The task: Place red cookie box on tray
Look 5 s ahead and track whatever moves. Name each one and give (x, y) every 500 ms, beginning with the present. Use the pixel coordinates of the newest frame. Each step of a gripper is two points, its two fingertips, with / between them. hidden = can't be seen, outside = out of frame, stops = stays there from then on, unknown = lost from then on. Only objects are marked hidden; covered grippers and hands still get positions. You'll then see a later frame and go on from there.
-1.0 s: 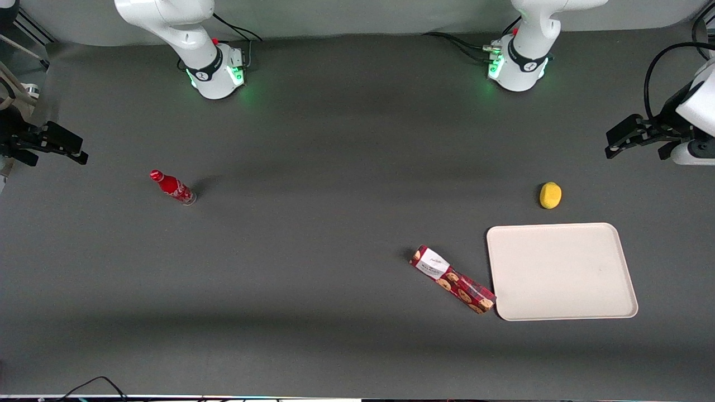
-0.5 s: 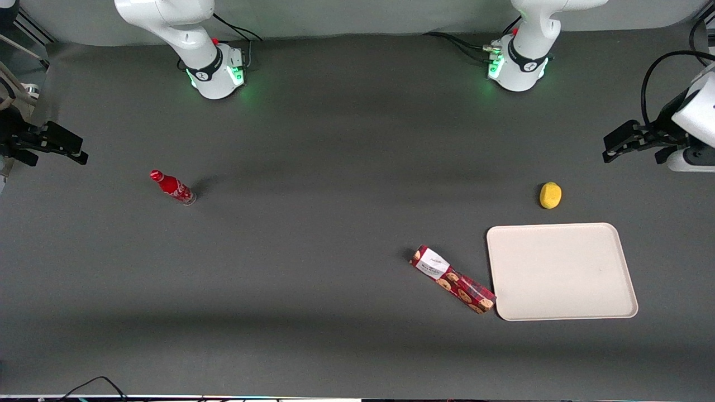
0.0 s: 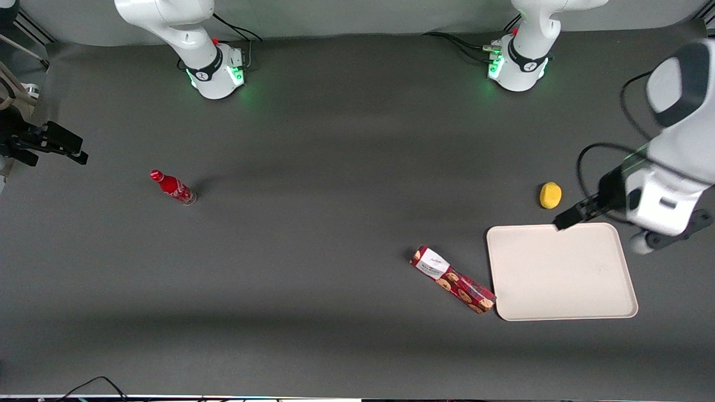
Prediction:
red cookie box: (452, 279) (452, 279) (452, 279) (452, 279) (452, 280) (453, 284) (489, 285) (572, 279) (657, 268) (642, 270) (622, 266)
gripper: (557, 225)/(592, 210) (474, 286)/(496, 259) (461, 298)/(476, 270) (446, 298)/(459, 270) (448, 290)/(454, 277) (450, 285)/(451, 283) (474, 288)/(476, 286) (566, 281)/(568, 280) (658, 268)/(660, 268) (637, 271)/(639, 271) (618, 268)/(620, 267)

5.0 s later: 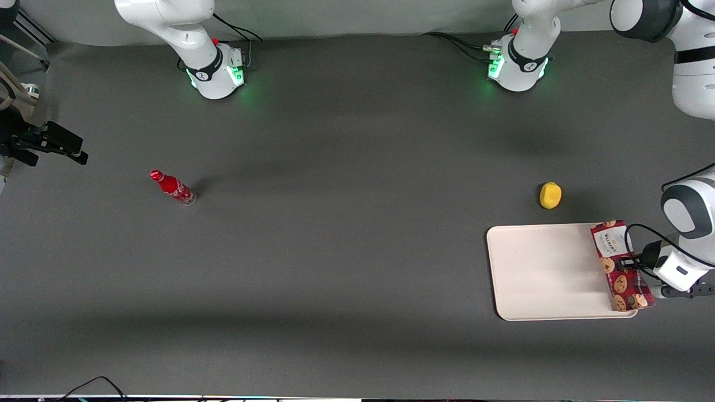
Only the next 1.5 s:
gripper: (618, 268)/(620, 267) (613, 270)/(623, 269) (620, 265)/(651, 263) (659, 223)/(702, 222)

